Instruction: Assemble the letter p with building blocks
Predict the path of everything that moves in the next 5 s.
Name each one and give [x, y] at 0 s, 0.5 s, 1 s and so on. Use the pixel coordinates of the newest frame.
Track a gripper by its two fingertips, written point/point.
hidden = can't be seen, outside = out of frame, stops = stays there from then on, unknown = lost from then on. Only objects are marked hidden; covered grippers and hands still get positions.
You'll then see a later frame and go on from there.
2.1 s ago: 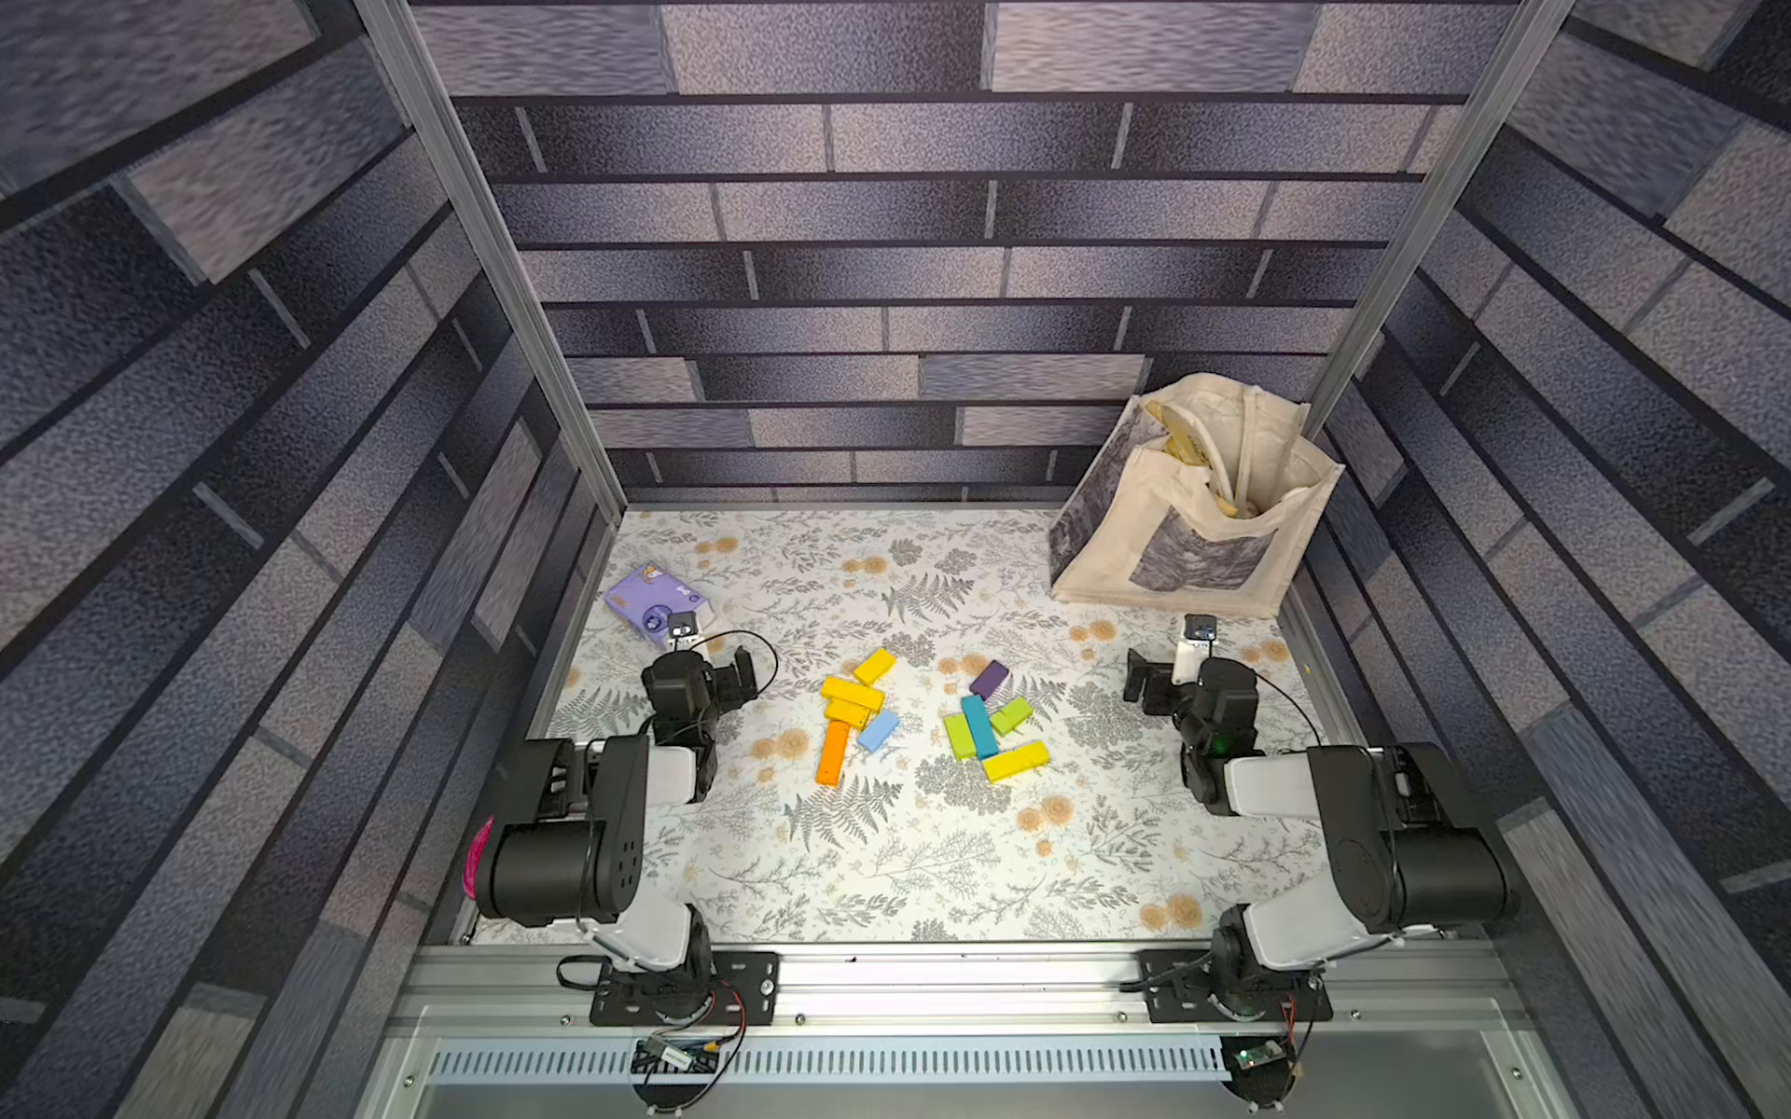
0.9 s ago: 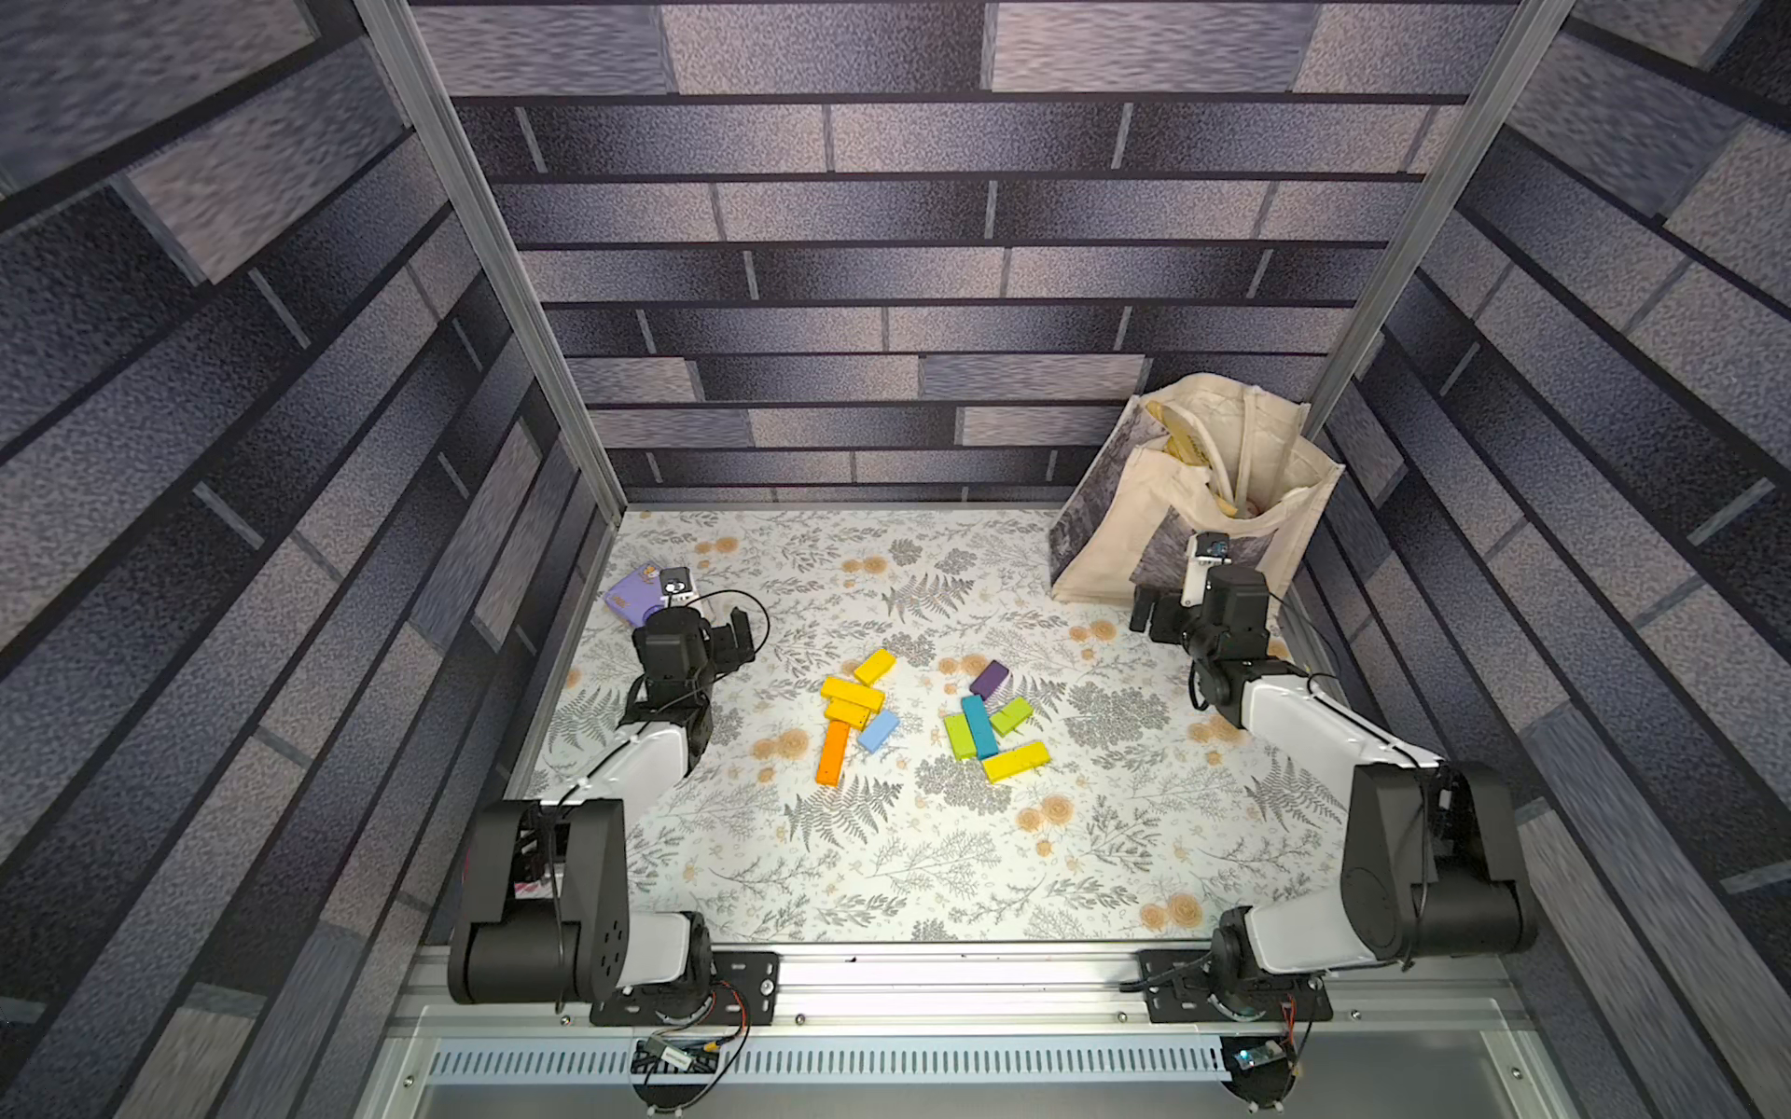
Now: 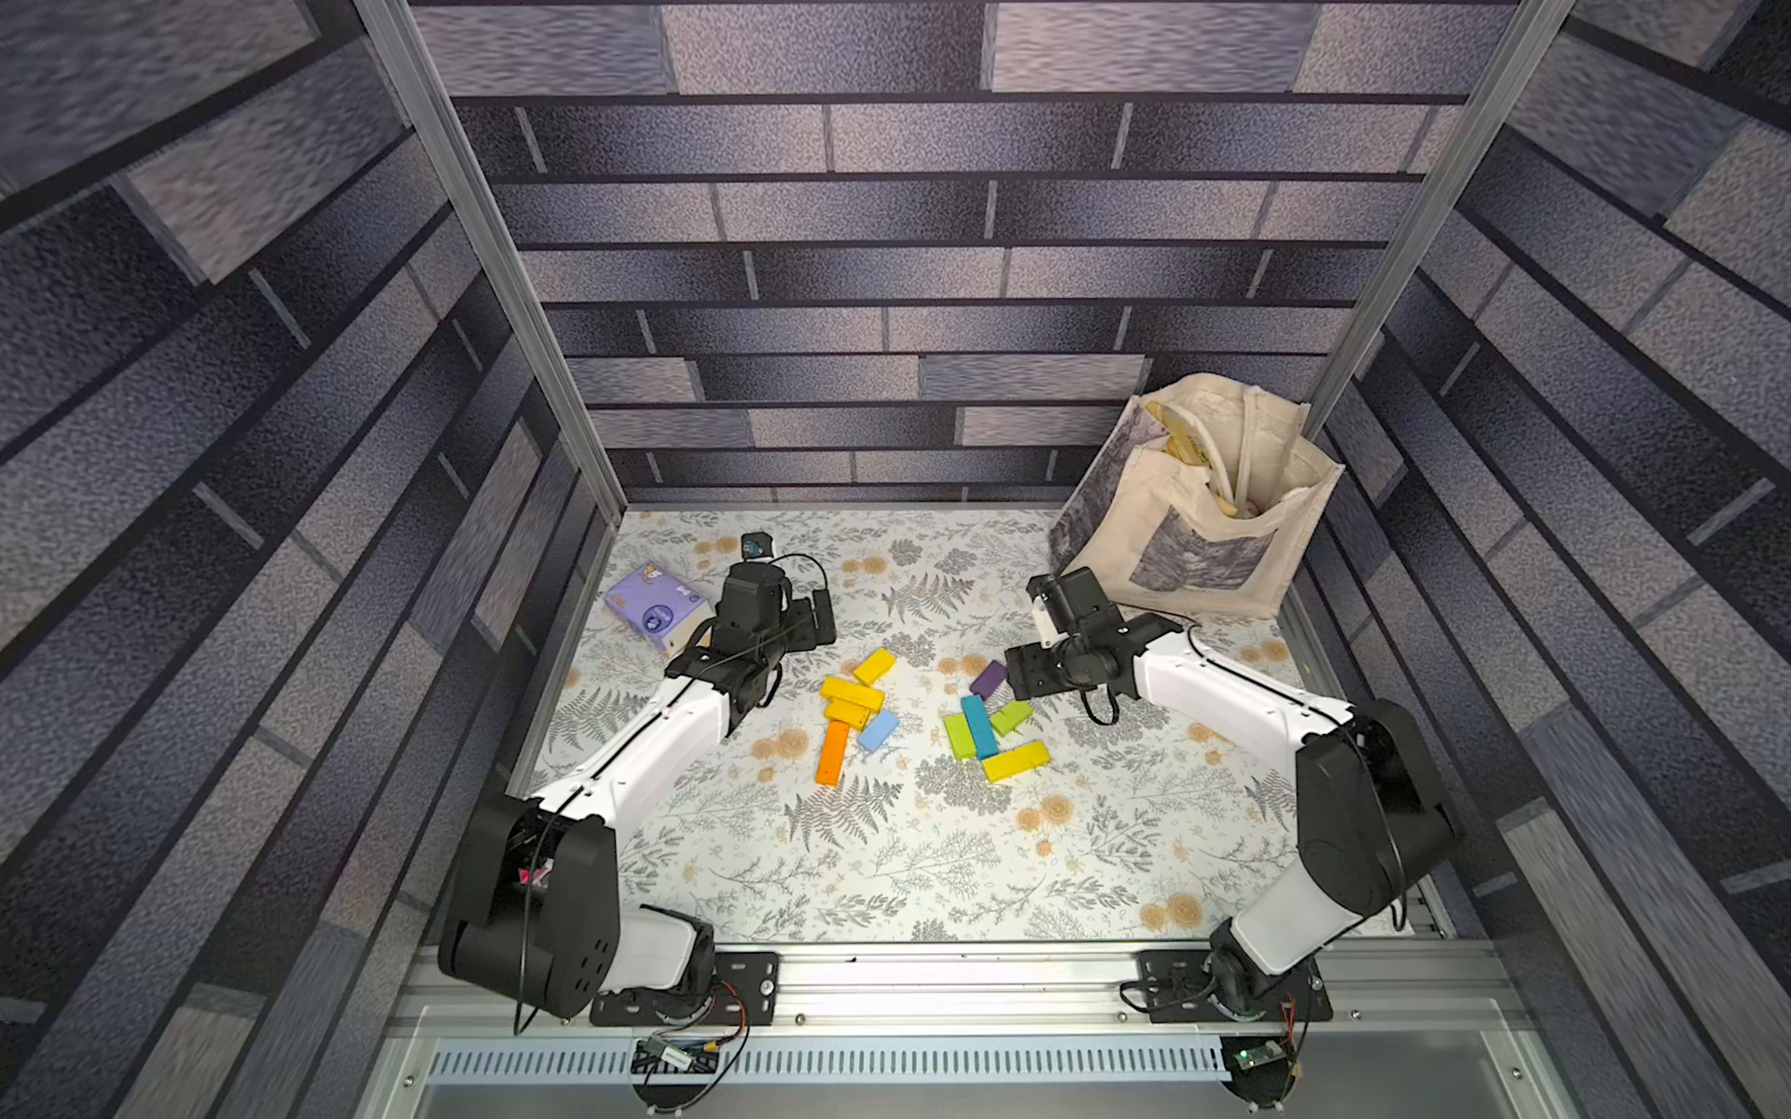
teal block: [979, 727] [979, 727] [979, 727] [979, 727] [979, 727] [980, 728] [981, 719] [985, 692] [1061, 669] [1062, 680] [1051, 697]
robot's left gripper: [760, 607]/[827, 599] [776, 606]/[840, 600] [783, 610]/[845, 602] [785, 612]/[847, 604] [784, 616]/[847, 609] [784, 617]/[847, 610] [785, 619]/[848, 611] [798, 621]/[860, 615] [831, 619]/[893, 619] [839, 622]/[901, 621] [847, 616]/[908, 613]
robot's right gripper: [1009, 675]/[1060, 664] [972, 673]/[1025, 658] [968, 665]/[1020, 669] [973, 710]/[1011, 705] [965, 709]/[1001, 702] [958, 709]/[993, 703] [970, 711]/[989, 708] [963, 664]/[982, 659] [1052, 647]/[1071, 640] [1030, 674]/[1045, 665] [1027, 688]/[1047, 676]

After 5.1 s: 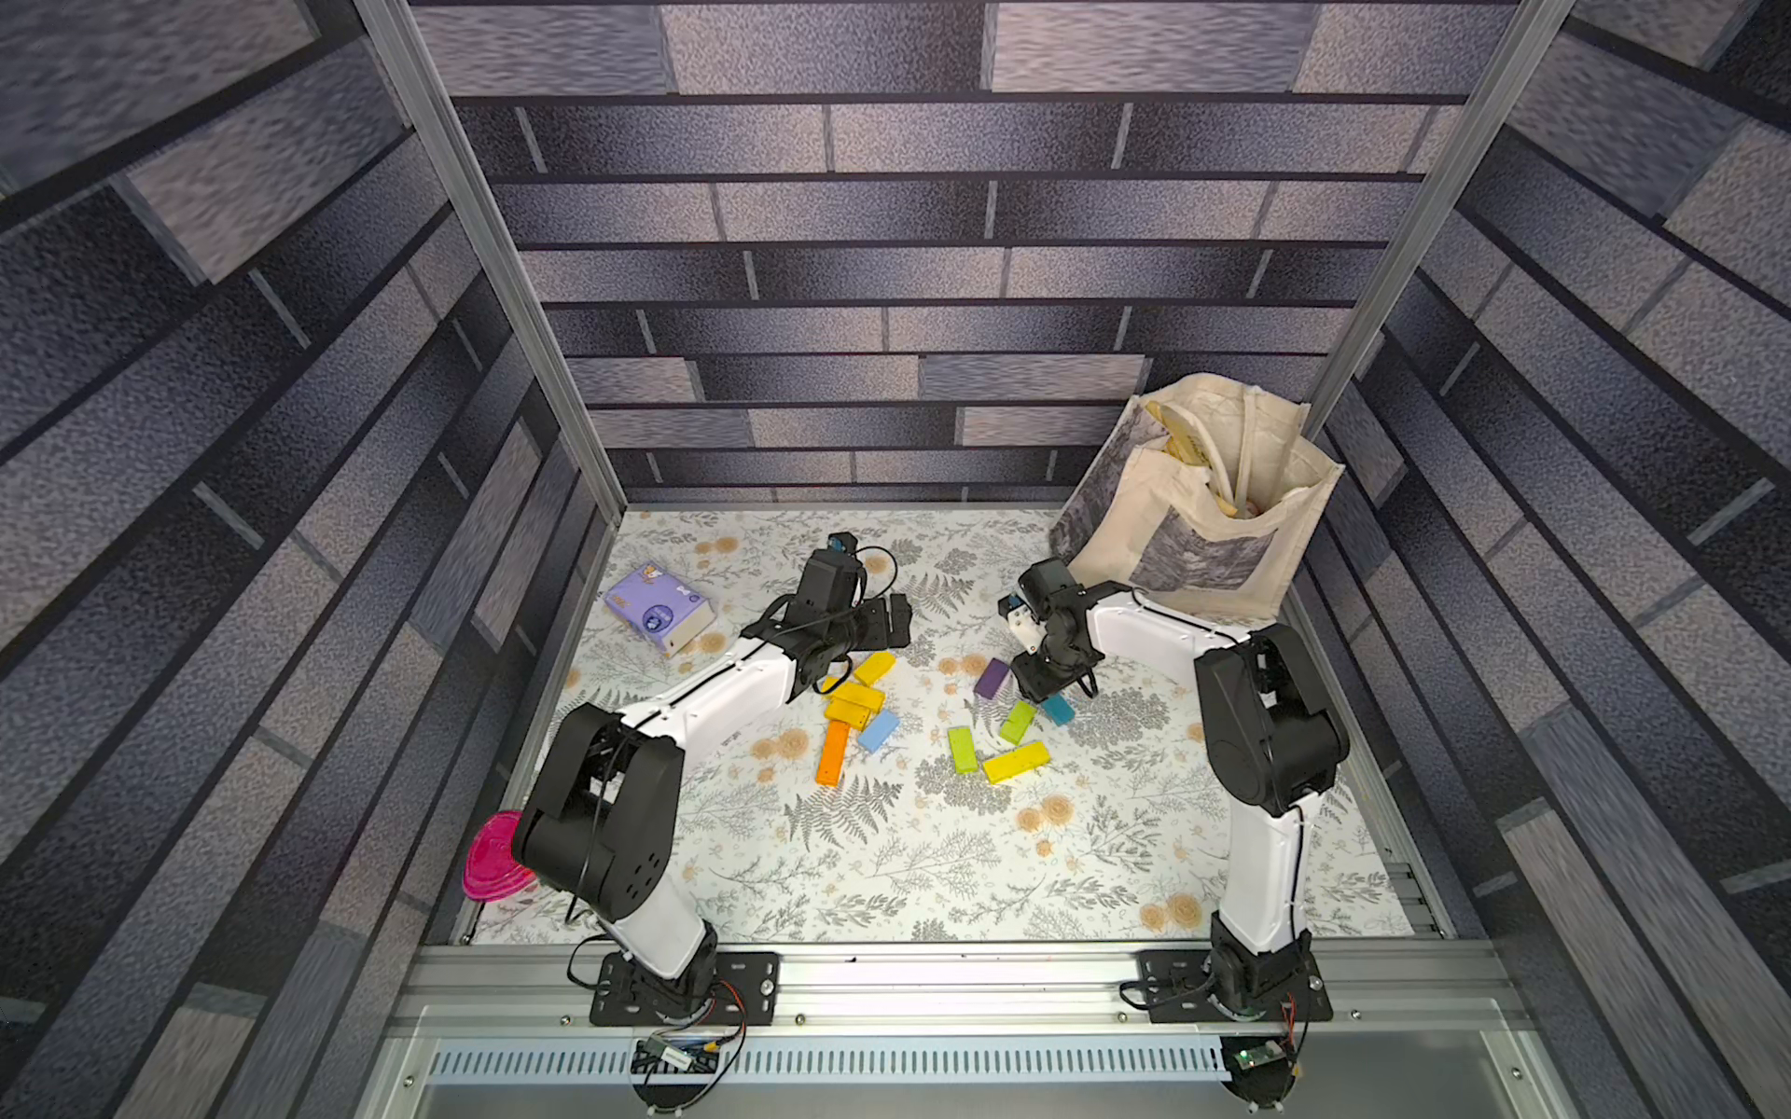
teal block: [1049, 699] [1045, 694] [1042, 689] [1040, 687] [1040, 683] [1038, 673] [1032, 665] stops
robot's left gripper: [849, 615]/[910, 612] [926, 599]/[958, 596] [1010, 644]/[1011, 644] [1015, 668]/[1016, 668] [1014, 661]/[1015, 661] [1012, 657]/[1012, 657] [1000, 666]/[1001, 666] [997, 668]/[998, 669] [972, 667]/[972, 667] [928, 625]/[945, 627] [896, 620]/[916, 622]
robot's right gripper: [1024, 692]/[1050, 676] [1045, 682]/[1062, 681] [1074, 721]/[1075, 721] [1069, 731]/[1069, 731] [1064, 715]/[1065, 715] [1067, 699]/[1067, 699] [1064, 677]/[1065, 677] [1062, 666]/[1063, 666] [1064, 665]/[1065, 665] [1034, 672]/[1067, 682] [1002, 691]/[1043, 705]

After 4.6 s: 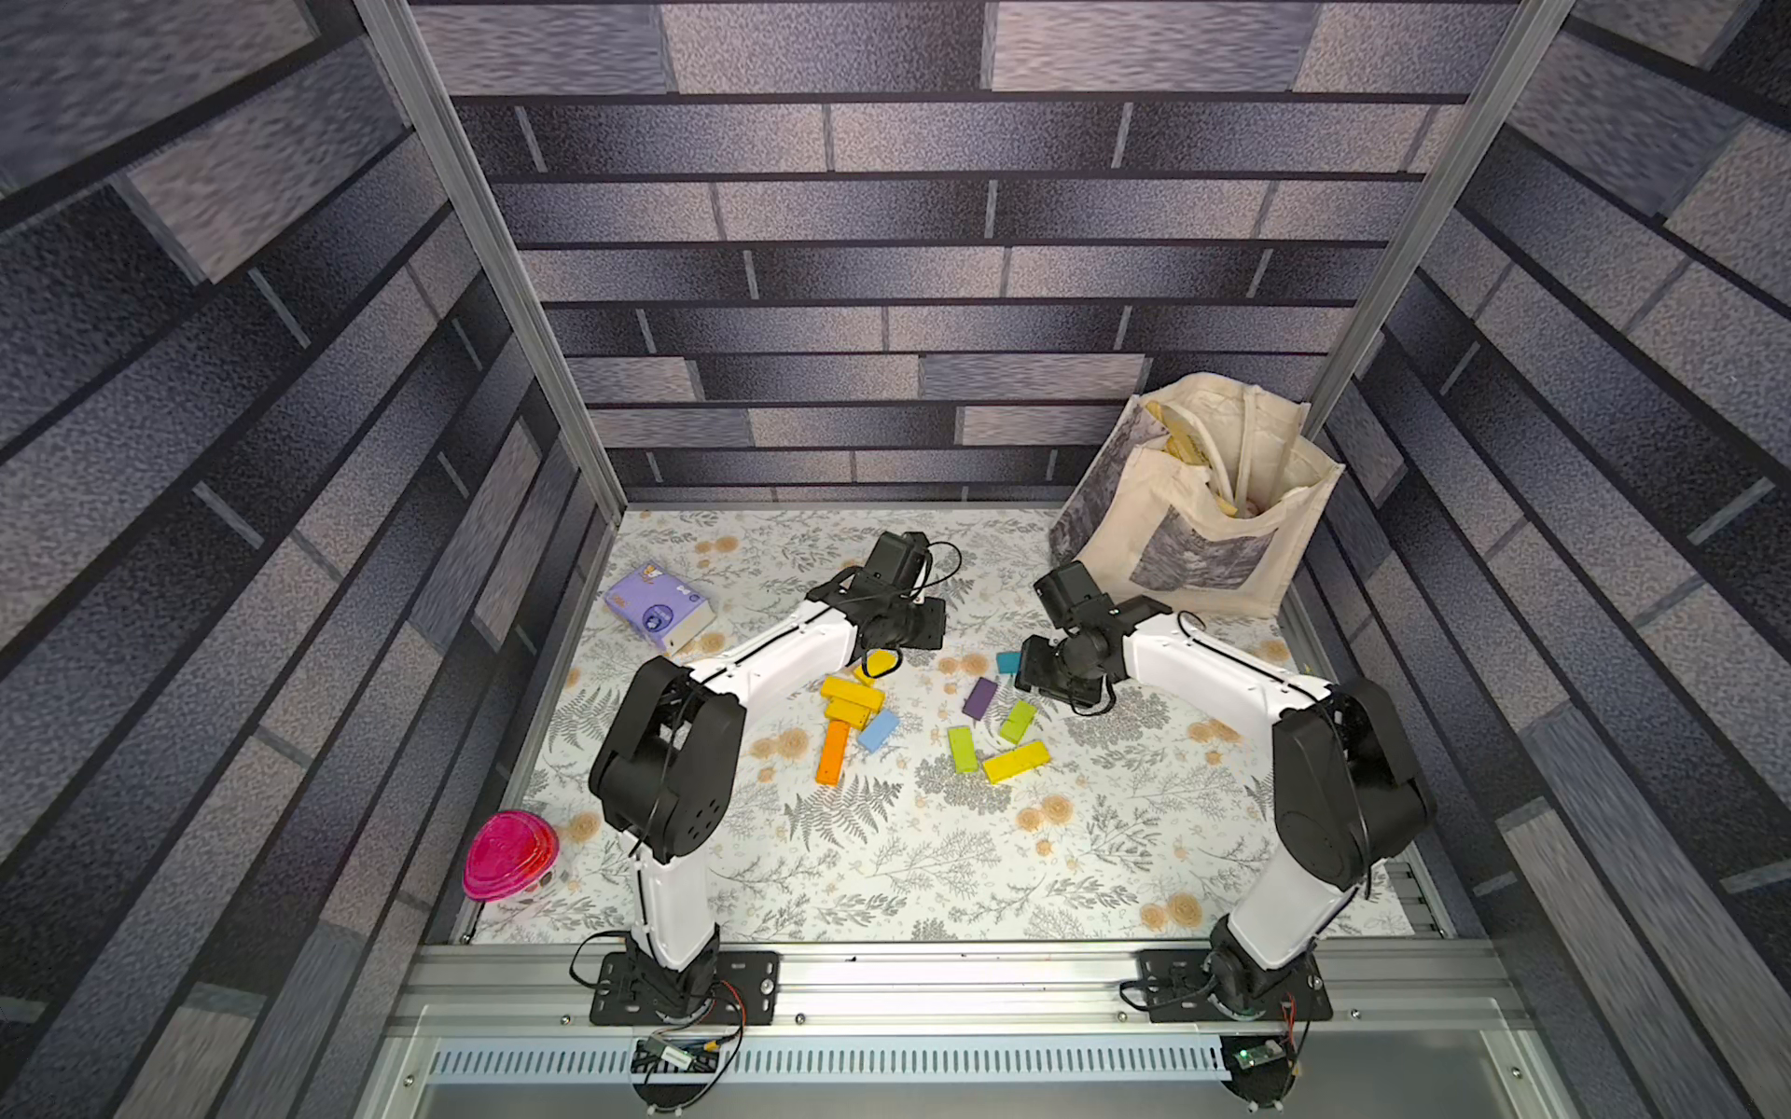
lime green block: [1016, 719] [1016, 719] [1016, 721] [1016, 722] [1030, 715] [1051, 704] stops
robot's left gripper: [925, 623]/[942, 624] [896, 621]/[917, 623] [901, 619]/[923, 622] [904, 616]/[936, 621] [920, 629]/[956, 633] [935, 632]/[969, 631] [959, 628]/[992, 624] [971, 635]/[1005, 632] [987, 640]/[1010, 639] [1043, 688]/[1044, 688] [1034, 698]/[1034, 699]
robot's right gripper: [1020, 680]/[1056, 691] [1003, 692]/[1045, 706] [1000, 699]/[1044, 714] [997, 716]/[1041, 729] [1009, 720]/[1027, 725] [1050, 691]/[1069, 692] [1055, 686]/[1073, 684] [1053, 694]/[1071, 691] [1071, 671]/[1101, 673] [1087, 707]/[1088, 707] [1077, 696]/[1078, 696]

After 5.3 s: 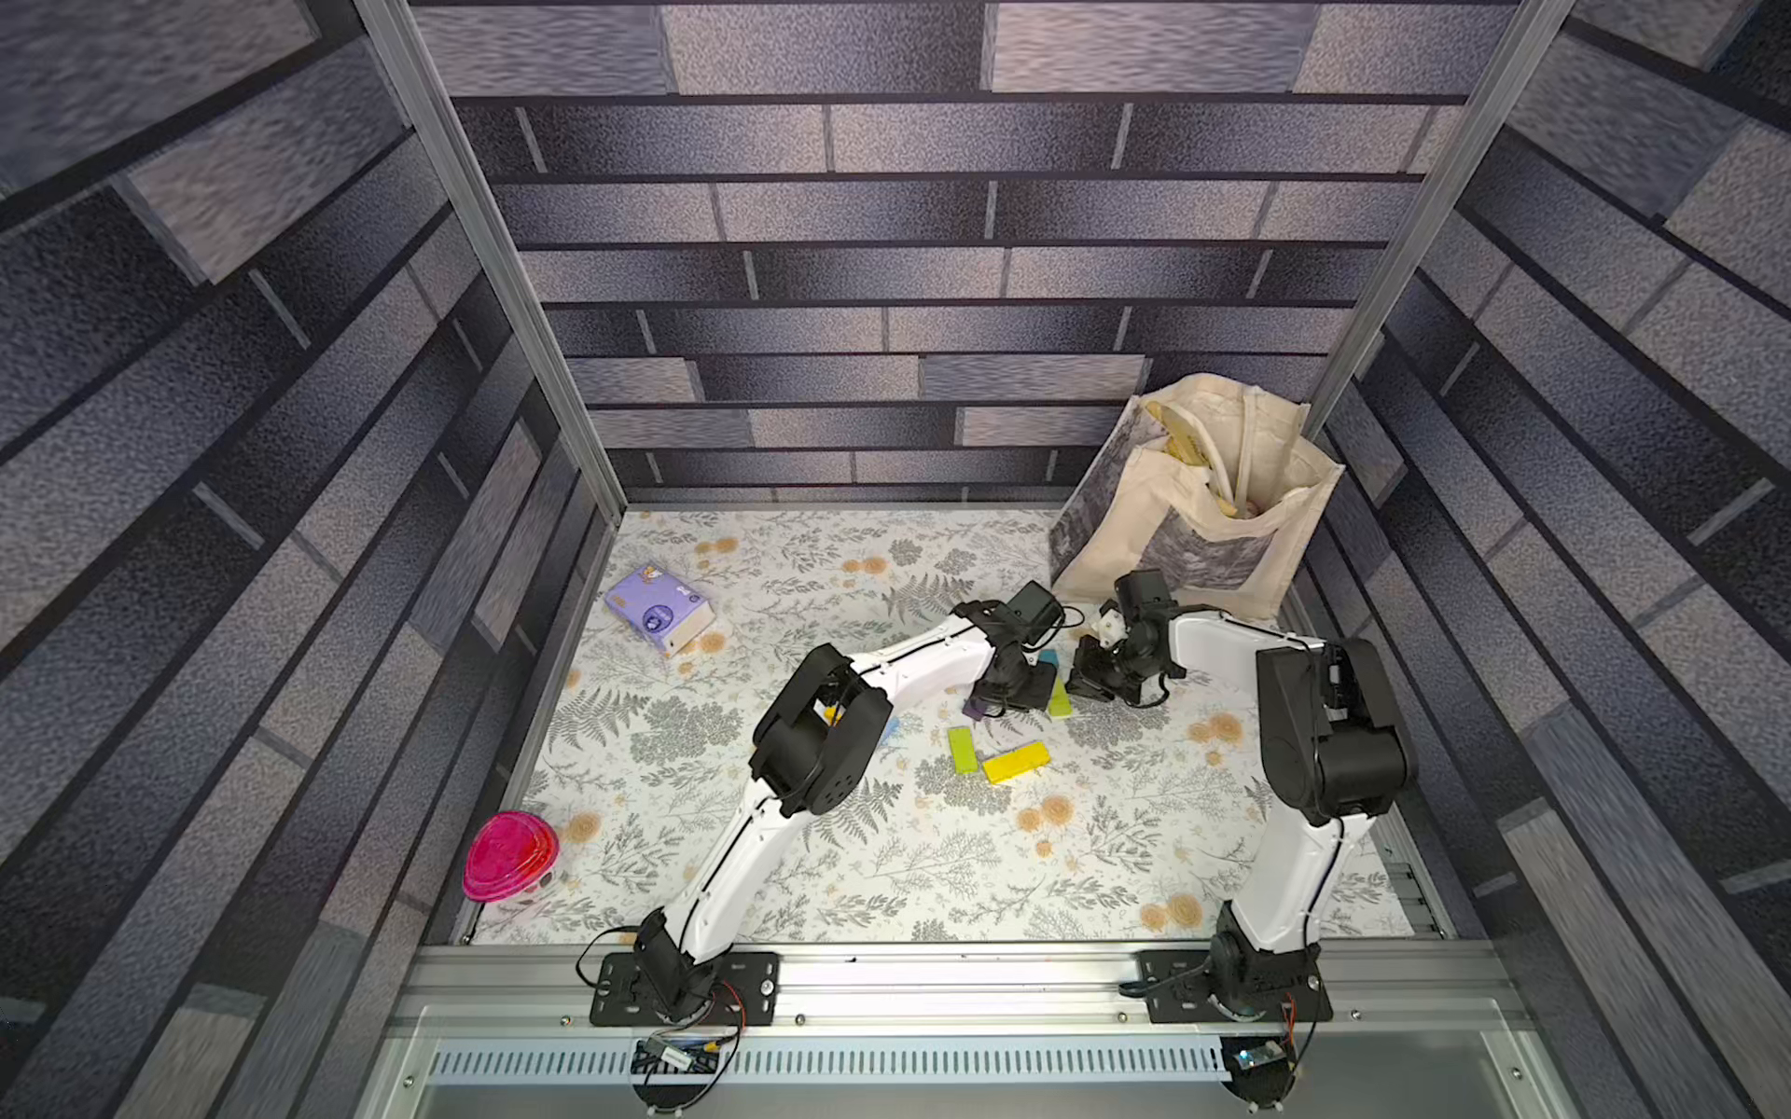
robot's left gripper: [1030, 702]/[1031, 702] [1037, 697]/[1038, 697] [1043, 696]/[1044, 696] [1042, 692]/[1042, 693] [1041, 692]/[1041, 692] [1041, 688]/[1041, 688] [1040, 686]/[1040, 686] [1021, 683]/[1022, 683] [1012, 647]/[1013, 647] [996, 655]/[997, 655] [996, 655]/[996, 655]

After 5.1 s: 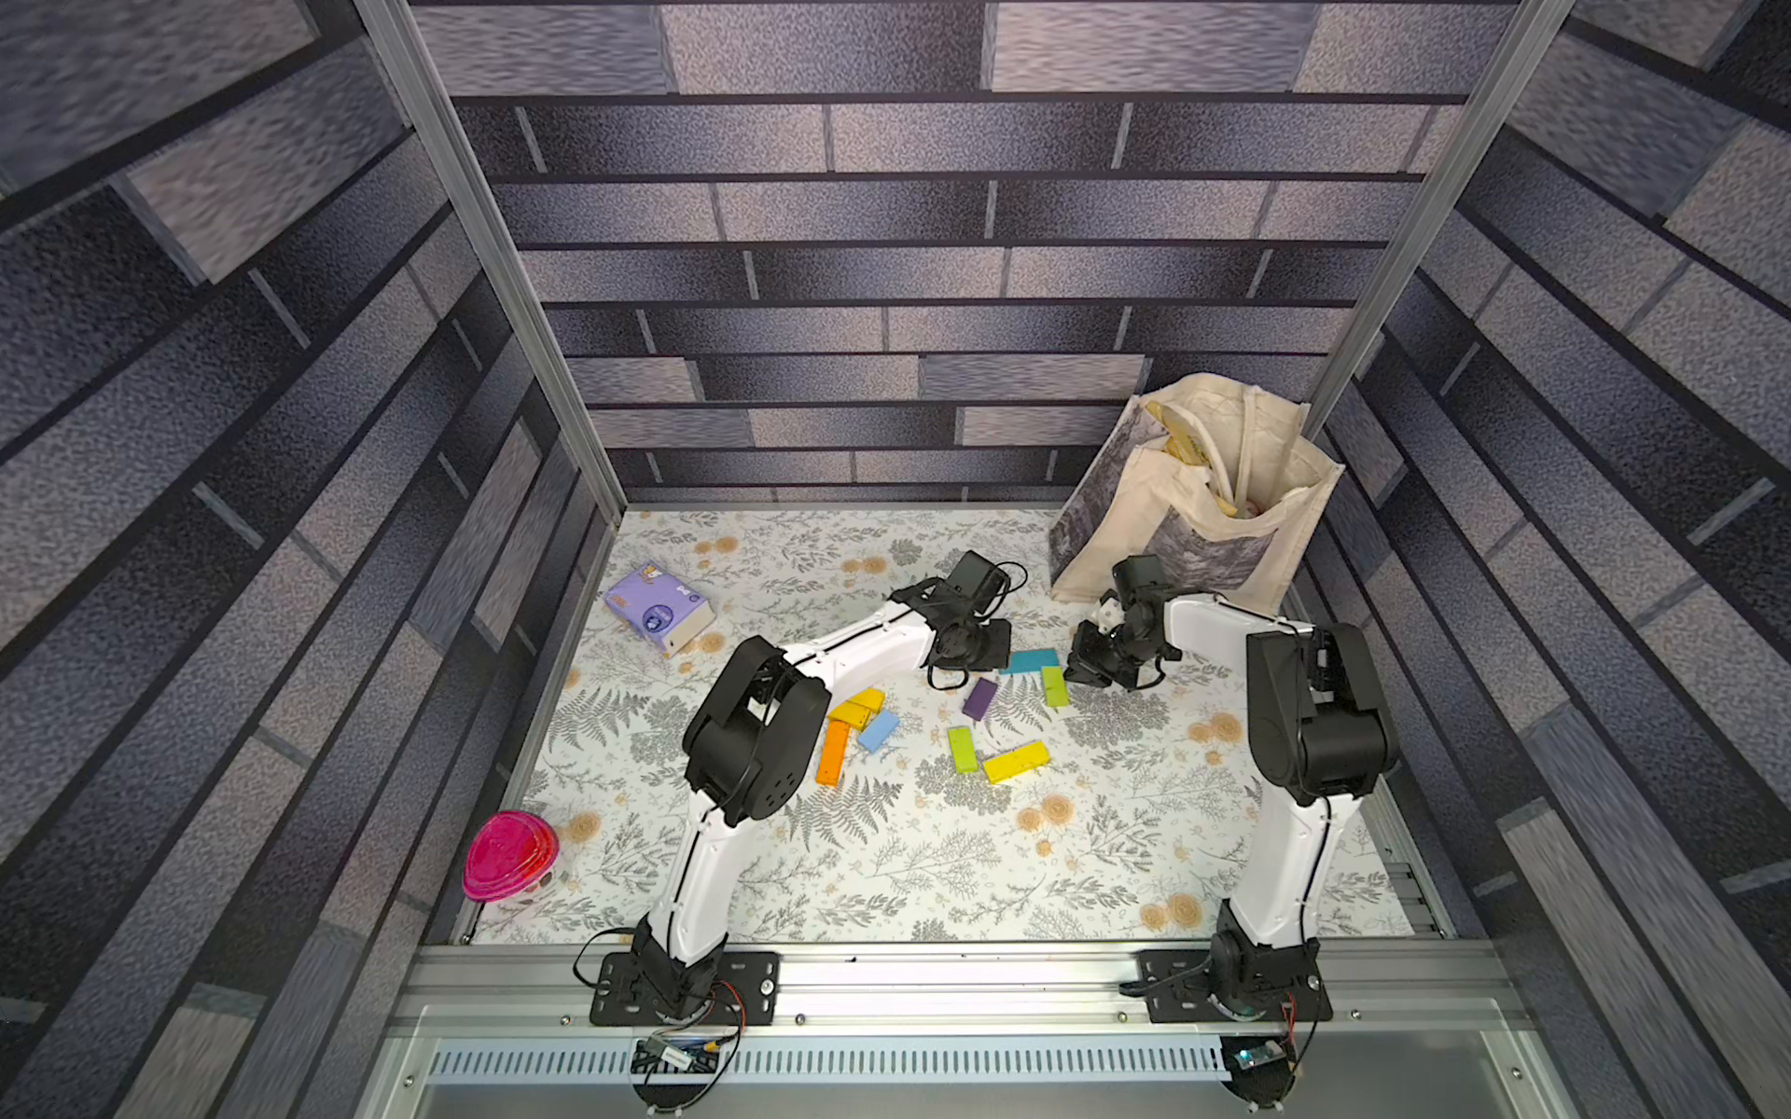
purple block: [979, 699] [979, 699] [979, 701] [979, 702] [991, 689] [1014, 694] stops
robot's left gripper: [995, 655]/[996, 655] [977, 668]/[997, 669] [967, 679]/[994, 685] [975, 699]/[991, 704] [985, 684]/[1003, 686] [1012, 692]/[1031, 690] [1000, 700]/[1019, 697] [999, 698]/[1017, 694] [1002, 699]/[1020, 696] [996, 706]/[1027, 699] [968, 686]/[985, 680]
robot's right gripper: [1068, 676]/[1068, 676] [1077, 645]/[1102, 658] [1087, 627]/[1121, 644] [1092, 641]/[1125, 658] [1094, 650]/[1127, 667] [1095, 671]/[1129, 686] [1094, 673]/[1127, 688] [1092, 678]/[1126, 693] [1092, 675]/[1126, 689] [1094, 676]/[1124, 690] [1067, 712]/[1069, 713]

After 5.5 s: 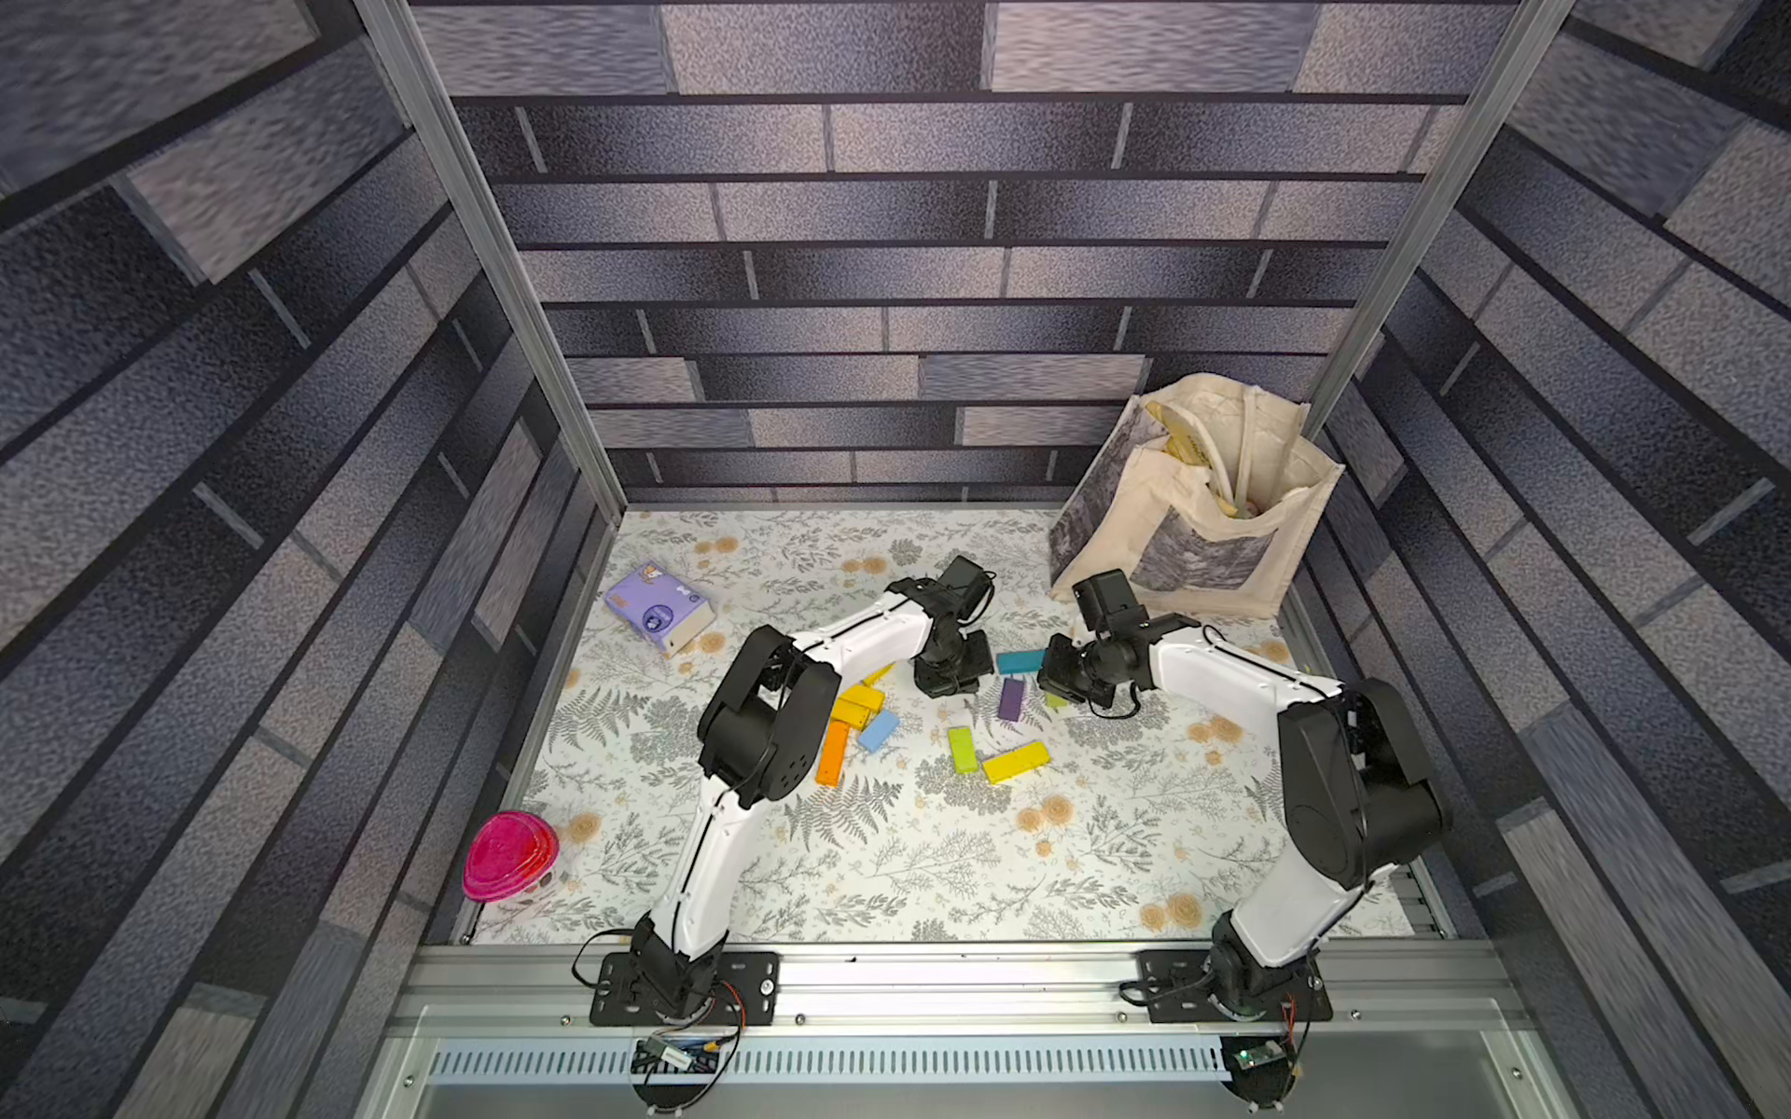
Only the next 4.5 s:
robot's right gripper: [1044, 683]/[1044, 683] [1028, 690]/[1029, 690] [1021, 682]/[1022, 683] [1024, 678]/[1024, 678] [1042, 727]/[1042, 727] [1028, 717]/[1028, 717] stops

